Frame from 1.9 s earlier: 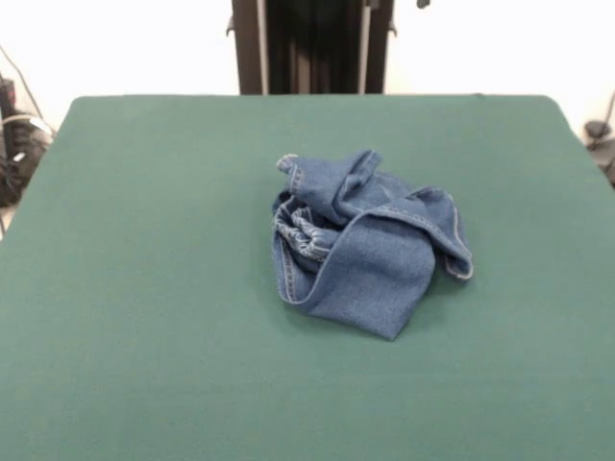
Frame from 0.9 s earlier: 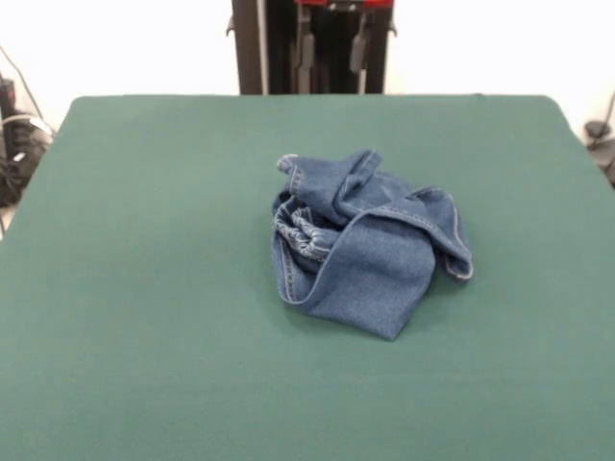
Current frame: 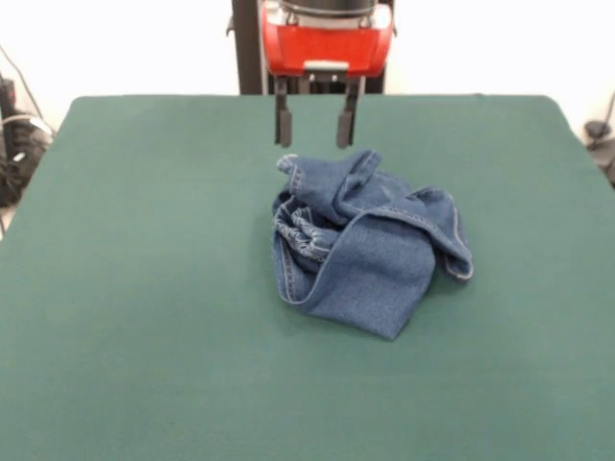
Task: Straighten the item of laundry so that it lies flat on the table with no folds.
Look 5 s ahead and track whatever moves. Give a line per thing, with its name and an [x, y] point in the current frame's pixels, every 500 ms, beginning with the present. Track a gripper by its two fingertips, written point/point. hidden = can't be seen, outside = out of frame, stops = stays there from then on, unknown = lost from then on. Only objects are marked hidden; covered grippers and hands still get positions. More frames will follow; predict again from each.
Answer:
red robot gripper: [283, 146]/[344, 147] [261, 176]/[323, 177] [252, 203]/[311, 204] [262, 216]/[319, 216] [270, 215]/[324, 214] [271, 213]/[324, 212] [273, 220]/[326, 219] [272, 233]/[324, 231] [270, 250]/[320, 246] [279, 254]/[304, 252] [282, 255]/[301, 253]

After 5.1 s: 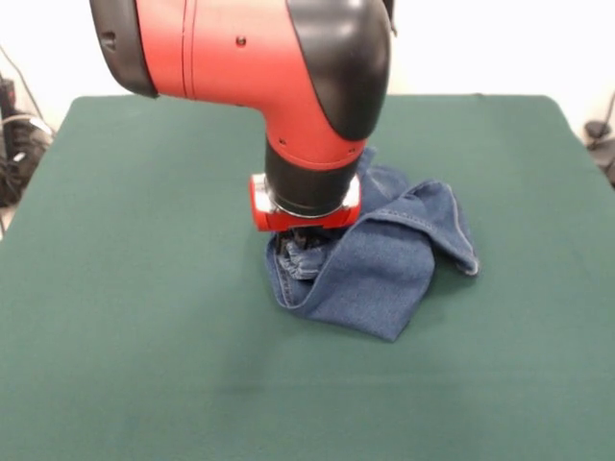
blue denim jeans: [364, 244] [364, 242] [358, 242] [358, 232] [380, 212] [411, 191] [421, 154] [440, 119] [509, 98] [547, 102] [560, 96]
red robot gripper: [283, 255]/[302, 254] [279, 240]/[297, 239] [280, 216]/[298, 215] [308, 167]/[328, 166] [361, 96]/[384, 94] [397, 53]/[423, 51] outside outside outside outside outside

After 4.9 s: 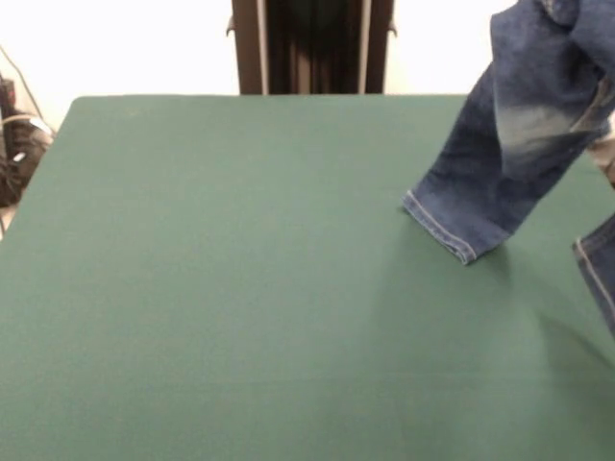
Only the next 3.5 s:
blue denim jeans: [561, 94] [554, 106] [503, 124] [435, 146] [406, 160] [300, 188] [229, 199] [207, 177]

